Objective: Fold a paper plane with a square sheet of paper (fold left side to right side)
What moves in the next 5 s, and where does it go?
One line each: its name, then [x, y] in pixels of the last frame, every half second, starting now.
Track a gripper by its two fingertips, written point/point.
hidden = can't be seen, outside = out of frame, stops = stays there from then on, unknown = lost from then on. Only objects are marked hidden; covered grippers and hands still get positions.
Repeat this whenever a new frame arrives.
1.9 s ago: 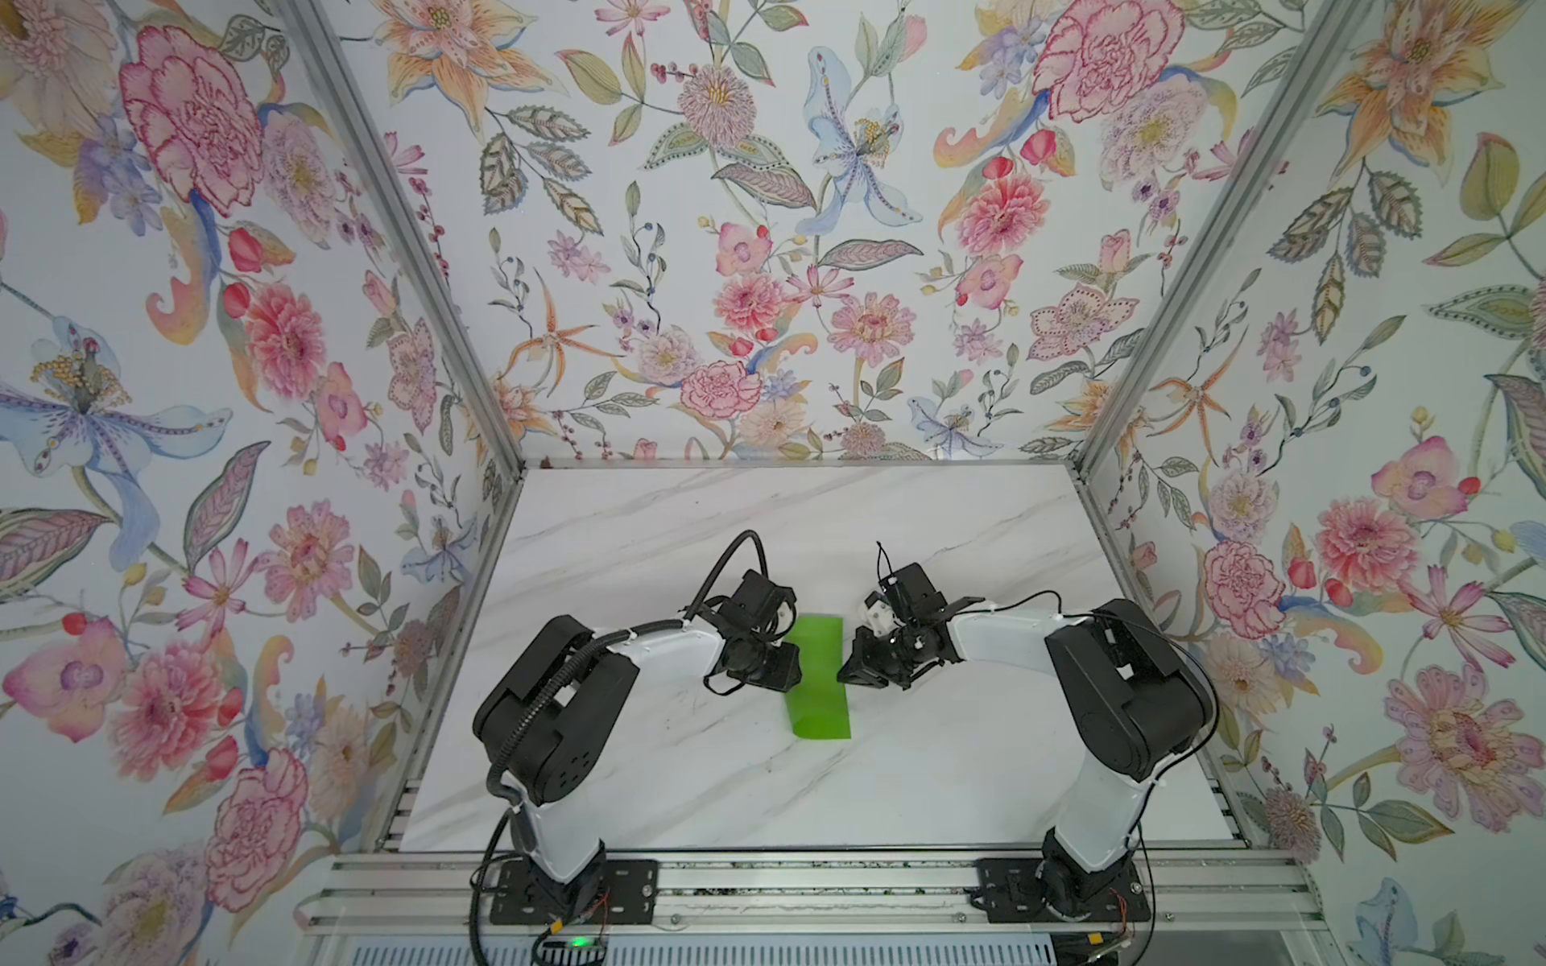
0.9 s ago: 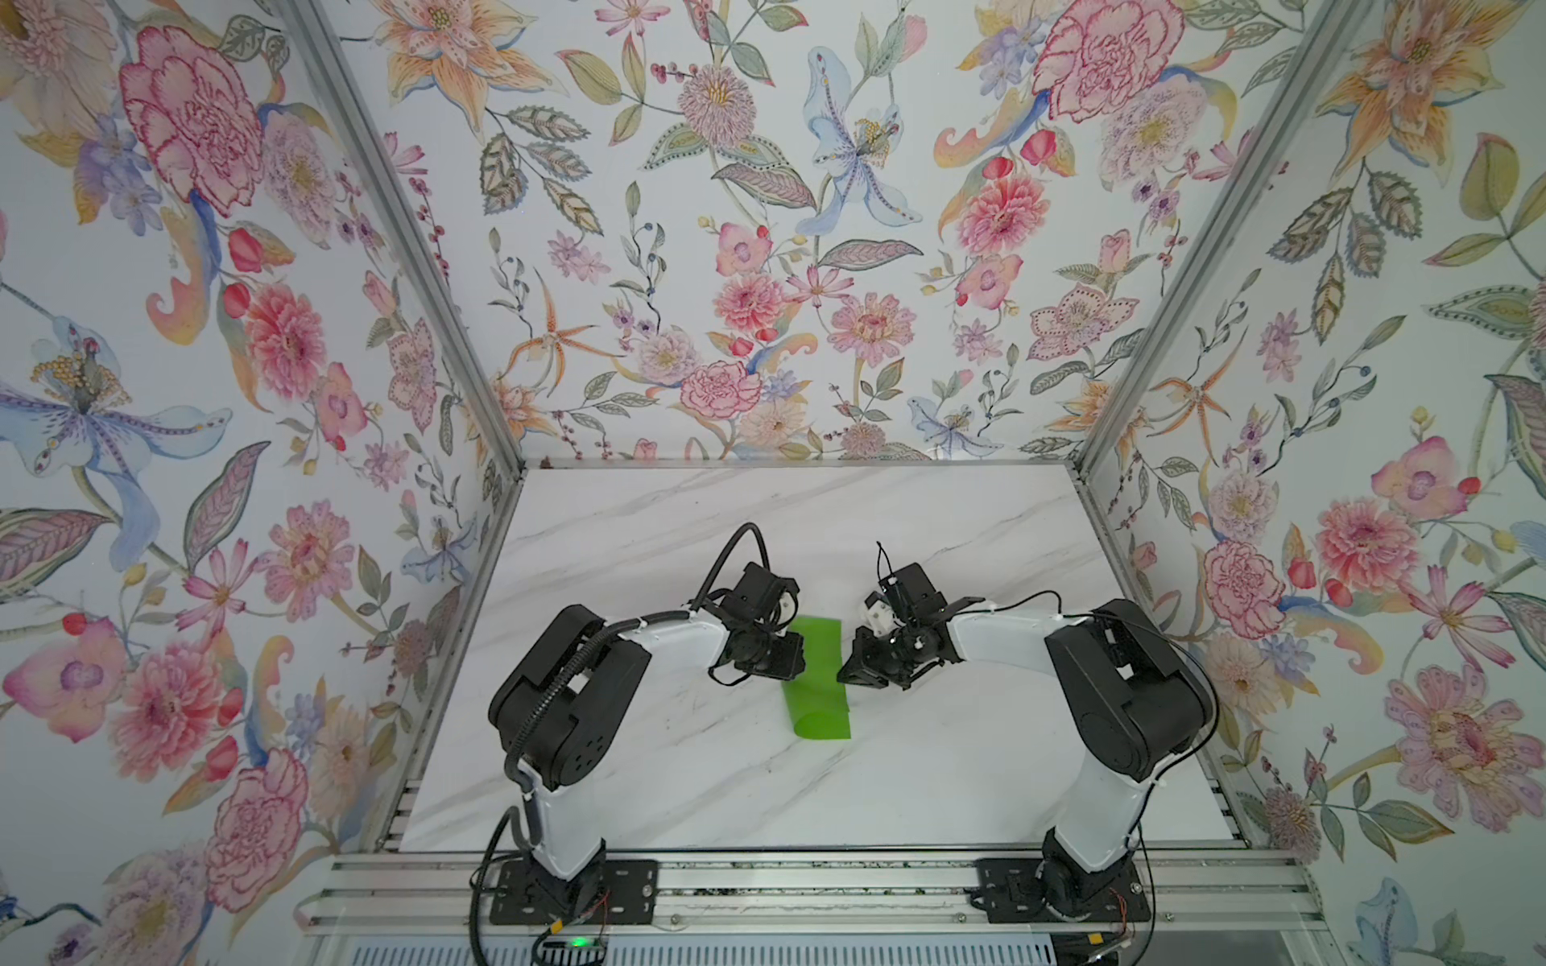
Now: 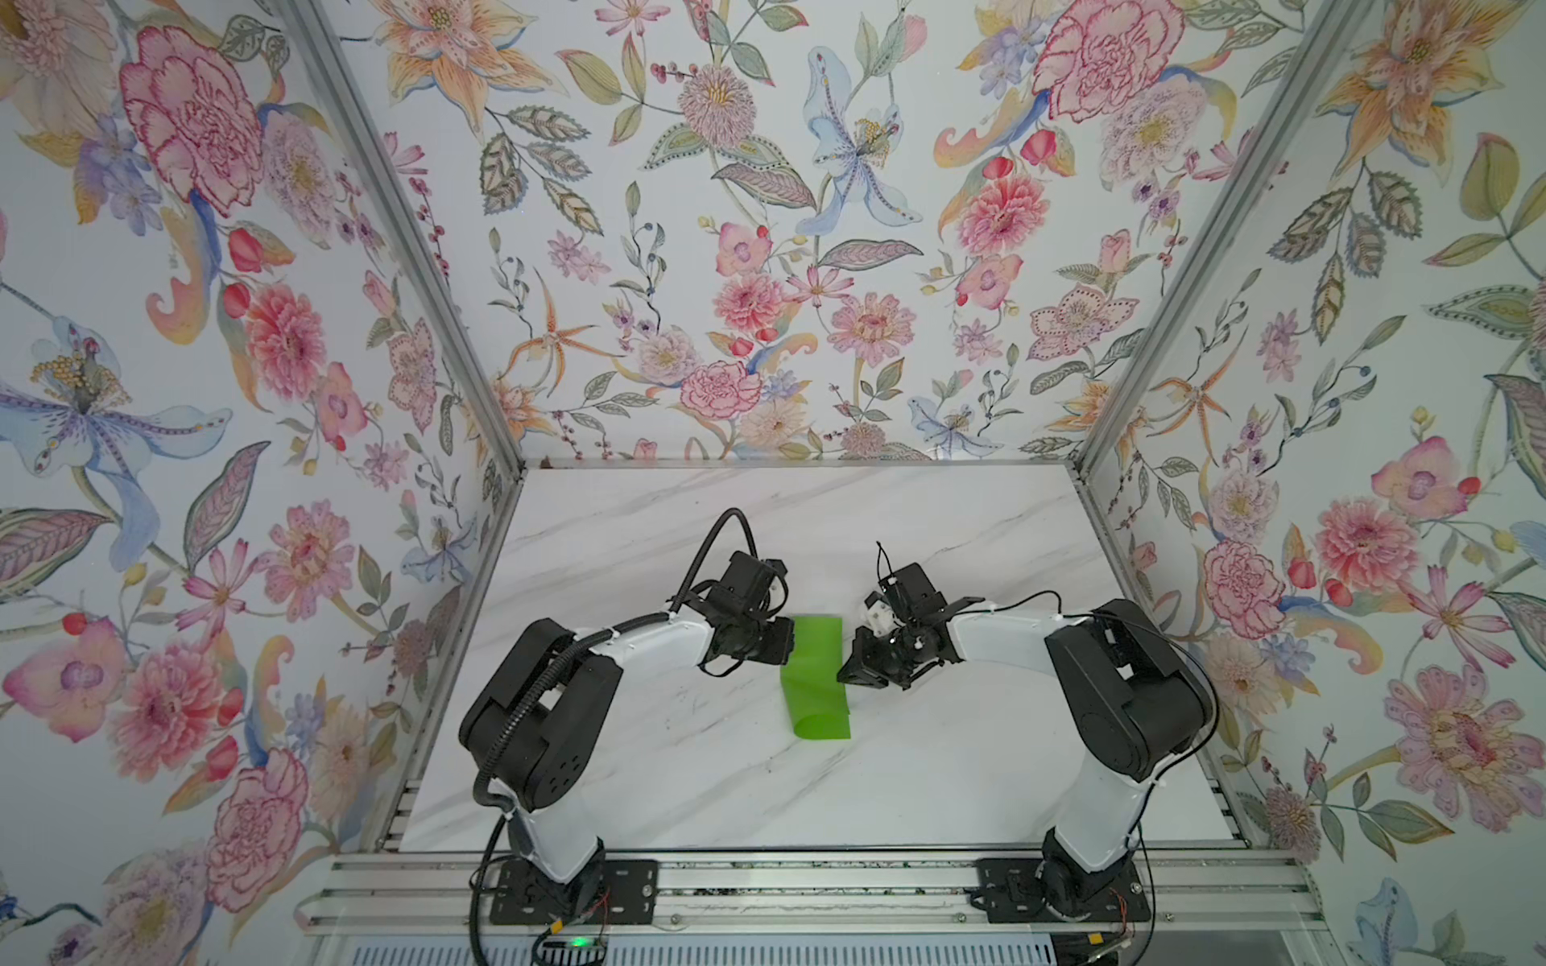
robot's left gripper: [787, 646]/[792, 646] [780, 649]/[784, 649] [778, 643]/[782, 643] [788, 642]/[791, 643] [770, 632]/[773, 632] [797, 633]/[799, 633] [771, 624]/[772, 624] [754, 627]/[758, 628] [778, 674]/[782, 674] [772, 682]/[775, 682] [767, 682]/[771, 682]

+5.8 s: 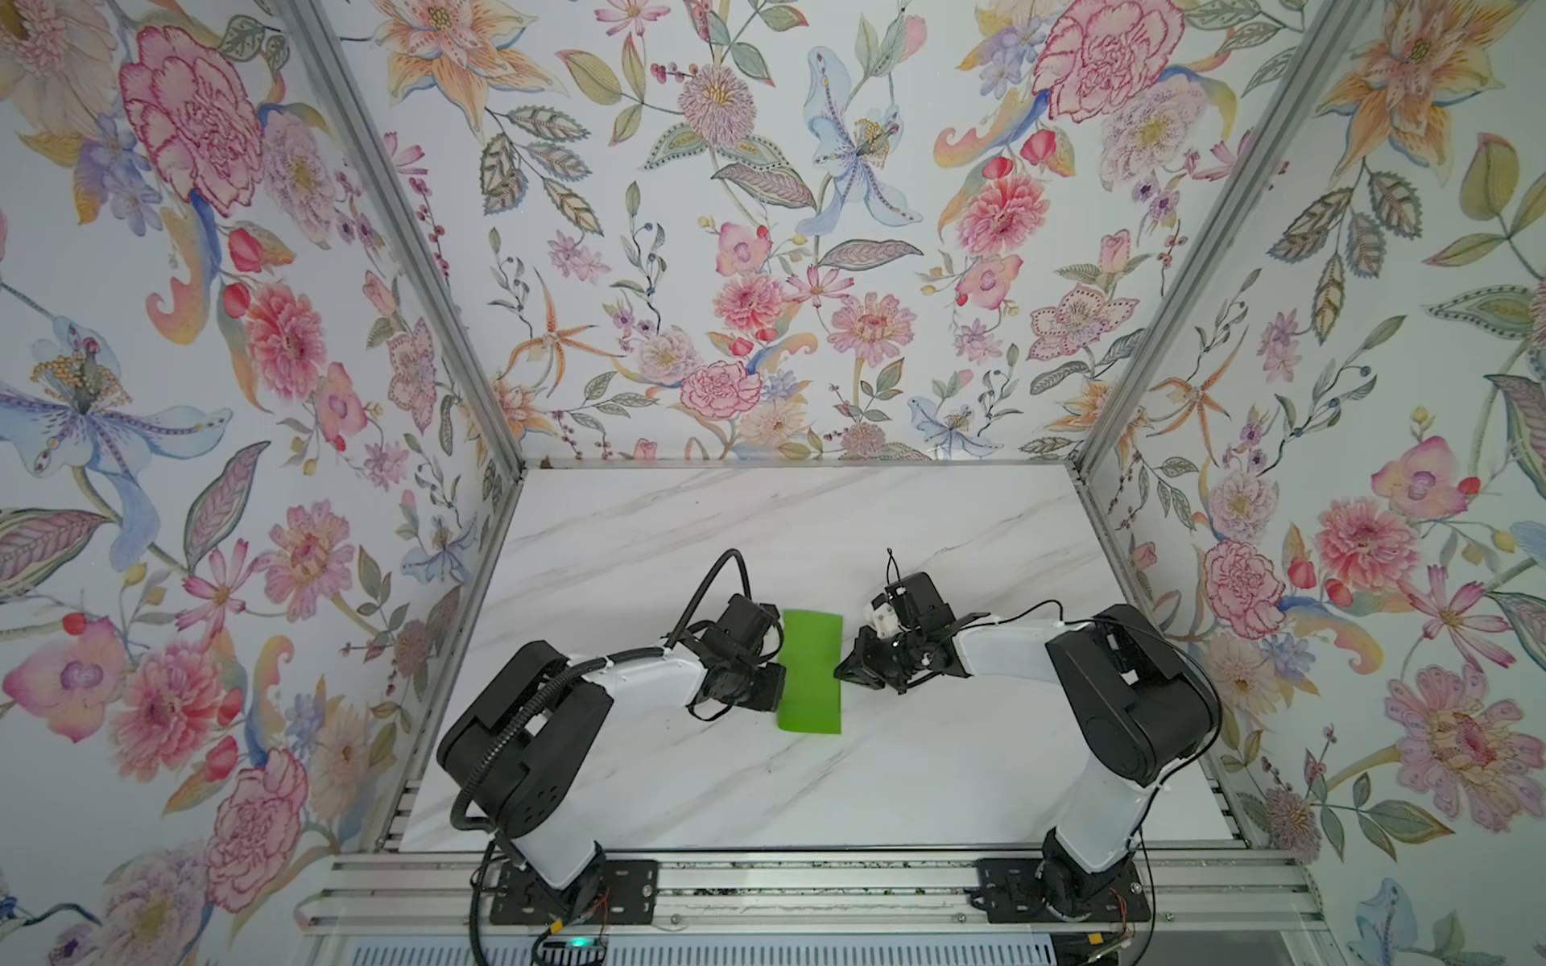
robot's left gripper: [773, 694]/[777, 694] [772, 693]/[776, 693] [781, 709]/[786, 710] [750, 711]/[755, 712] [788, 712]/[793, 713] [766, 719]/[770, 720] [781, 701]/[793, 708] [832, 708]/[849, 734] [829, 709]/[842, 733] [837, 714]/[839, 717] [835, 711]/[837, 716]

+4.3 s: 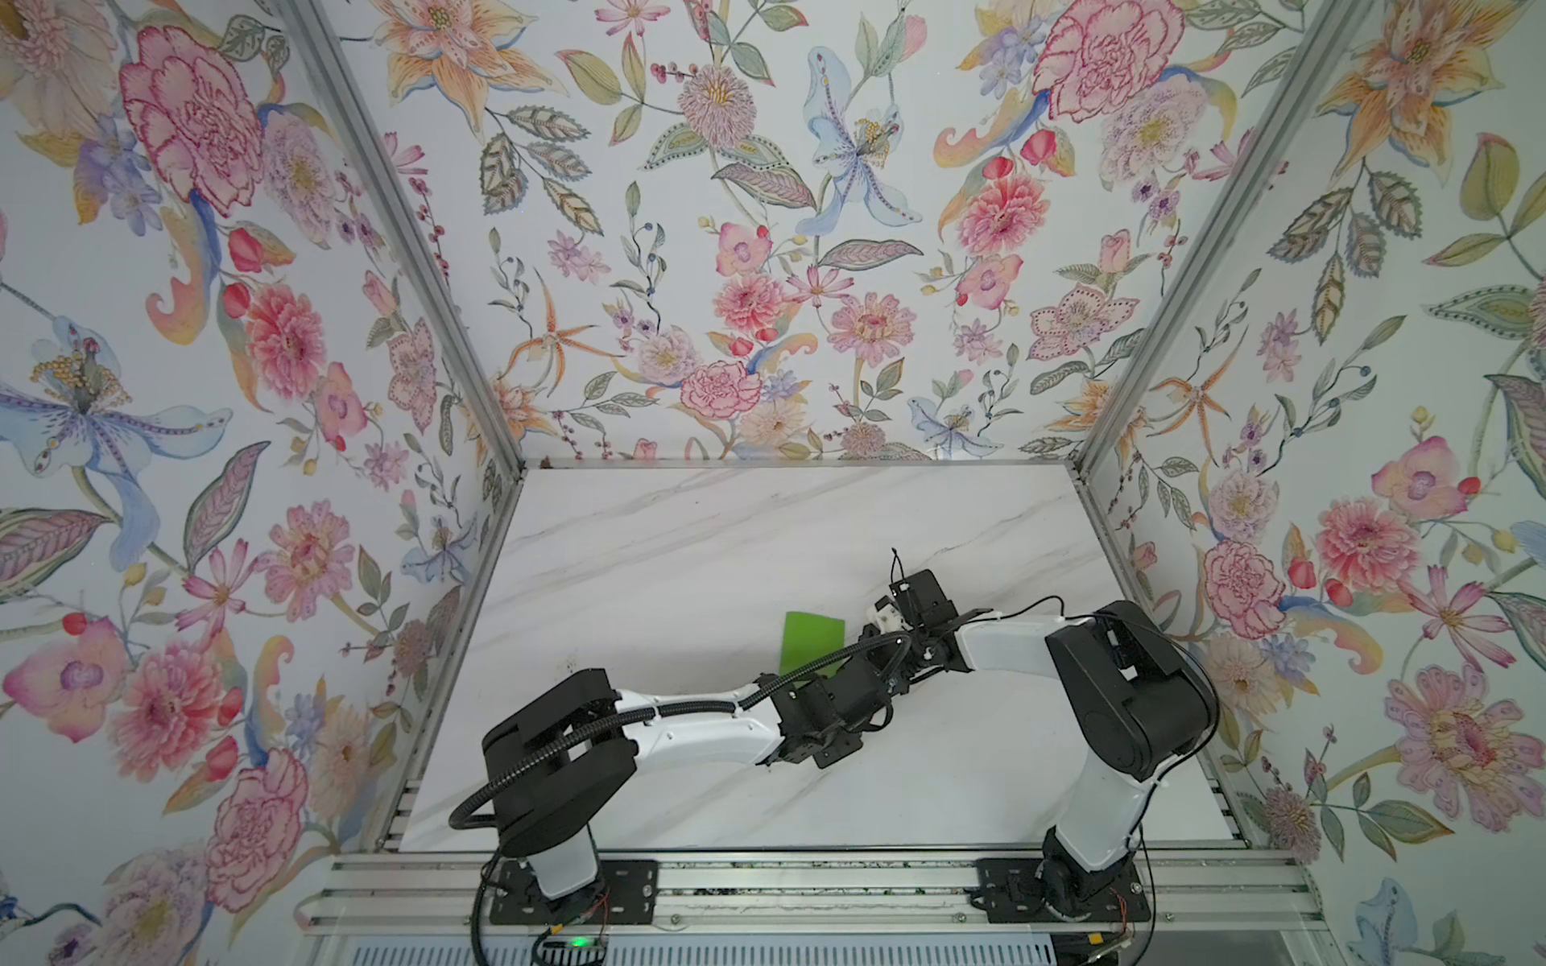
green paper sheet: [809, 671] [809, 671] [809, 671] [817, 670] [825, 668] [831, 666] [838, 663] stops
robot's left gripper: [835, 711]/[840, 721] [836, 712]/[839, 717] [832, 713]/[835, 719] [831, 717]/[831, 718] [847, 709]/[847, 710] [877, 681]/[877, 681] [870, 676]/[870, 676] [836, 664]/[836, 664] [821, 670]/[822, 670] stops
robot's right gripper: [839, 675]/[839, 675] [839, 675]/[839, 675] [839, 675]/[839, 675] [839, 675]/[839, 675] [859, 672]/[868, 677] [890, 679]/[891, 680] [874, 694]/[874, 694] [871, 692]/[871, 692] [871, 692]/[872, 692] [871, 692]/[872, 692] [853, 672]/[864, 681]

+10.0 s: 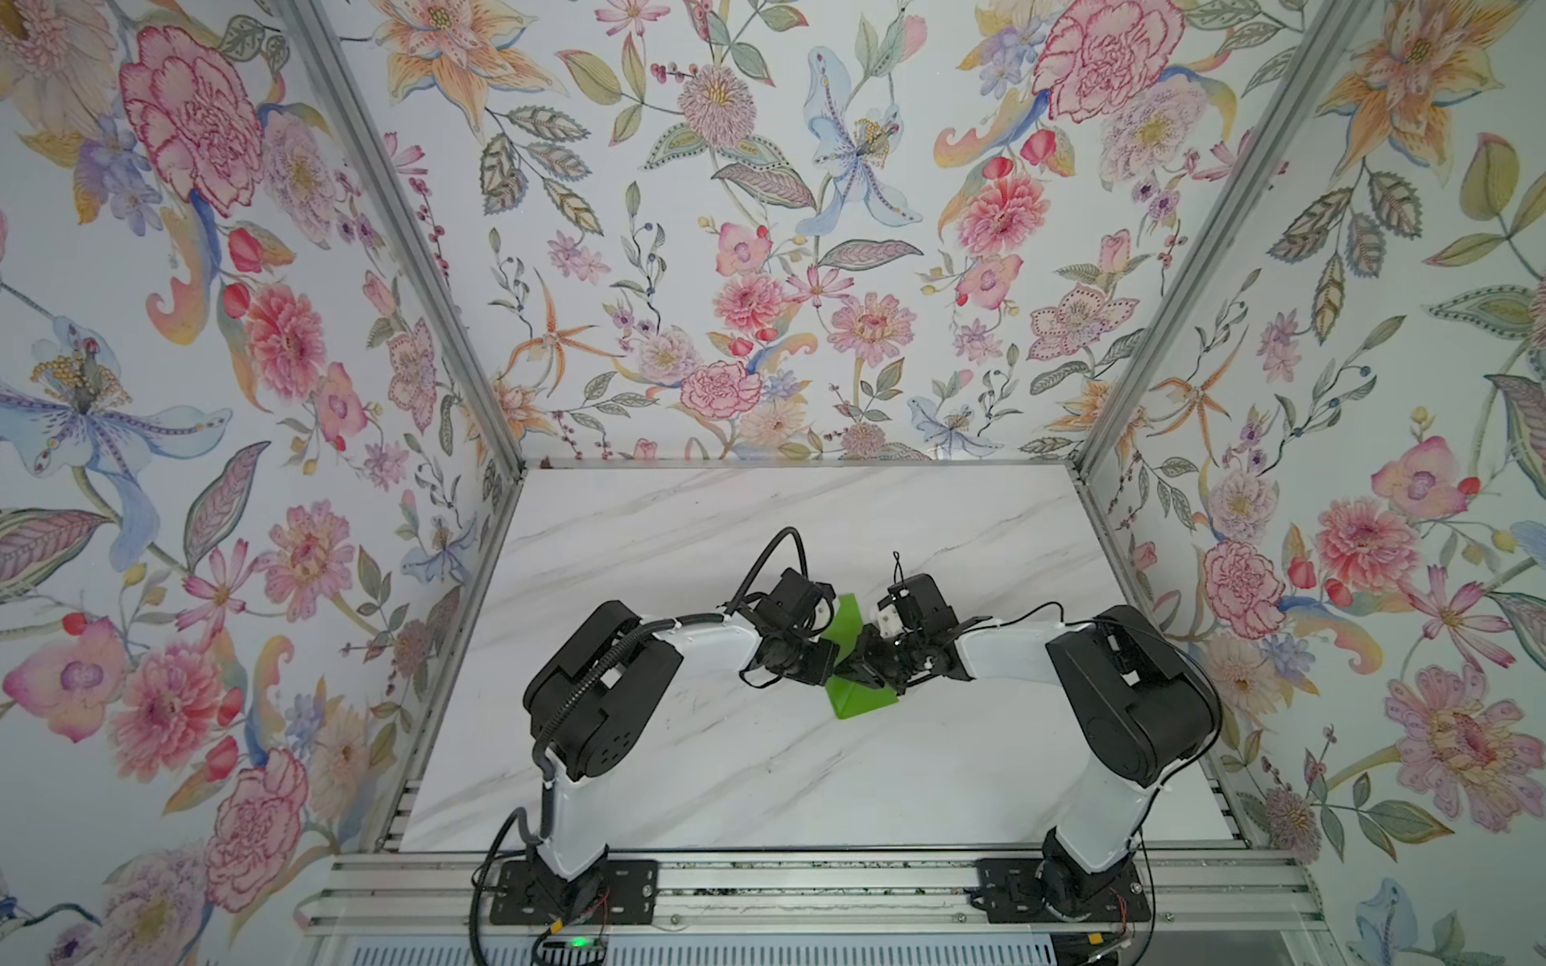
robot's left gripper: [831, 673]/[831, 673] [837, 674]/[837, 674] [841, 676]/[841, 676] [843, 678]/[843, 678] [838, 678]/[839, 678] [826, 668]/[830, 670] [829, 698]/[831, 699] [827, 700]/[827, 700] [827, 700]/[827, 700] [817, 706]/[817, 706] [782, 710]/[782, 710]
robot's right gripper: [836, 672]/[837, 673] [851, 687]/[852, 687] [864, 723]/[866, 723] [851, 697]/[853, 698] [853, 704]/[854, 704] [839, 705]/[840, 705] stops

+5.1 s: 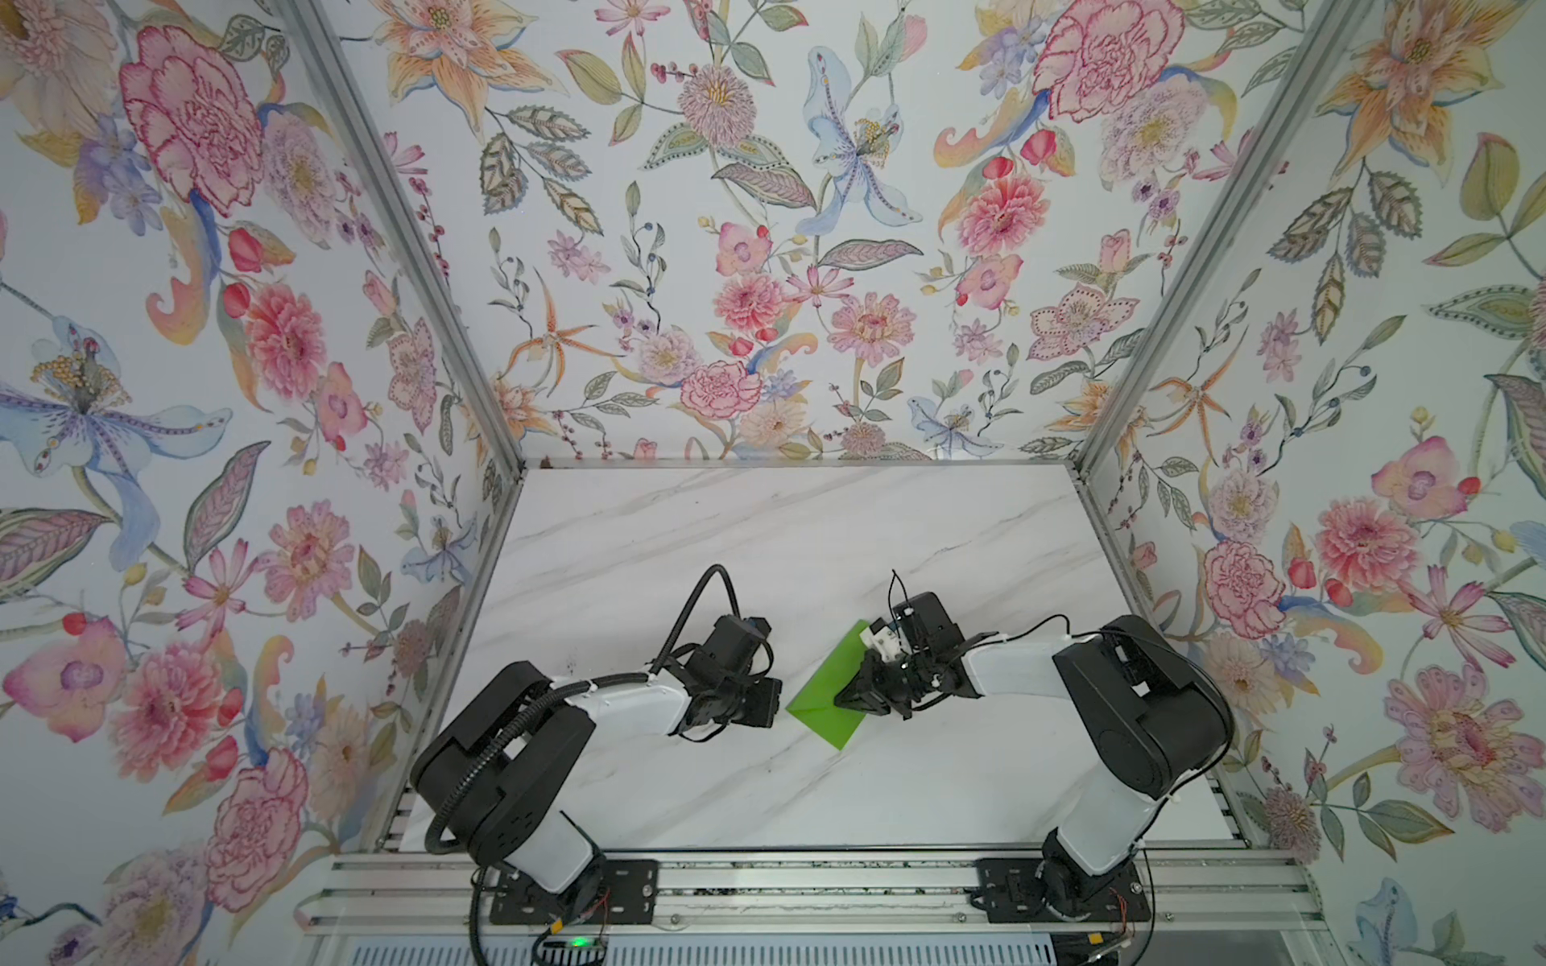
green paper sheet: [848, 683] [848, 683] [850, 681] [853, 679] [853, 679] [843, 686] [820, 678] stops
robot's left gripper: [774, 708]/[775, 708] [796, 690]/[796, 690] [811, 697]/[811, 697] [811, 696]/[811, 696] [811, 696]/[811, 696] [803, 703]/[803, 703] [803, 724]/[813, 725] [758, 656]/[786, 651] [776, 645]/[799, 639] [794, 690]/[812, 687] [791, 697]/[797, 697]
robot's right gripper: [838, 703]/[838, 703] [837, 703]/[837, 703] [839, 701]/[839, 701] [864, 695]/[865, 696] [897, 697]/[898, 697] [843, 692]/[848, 695] [820, 684]/[823, 686] stops

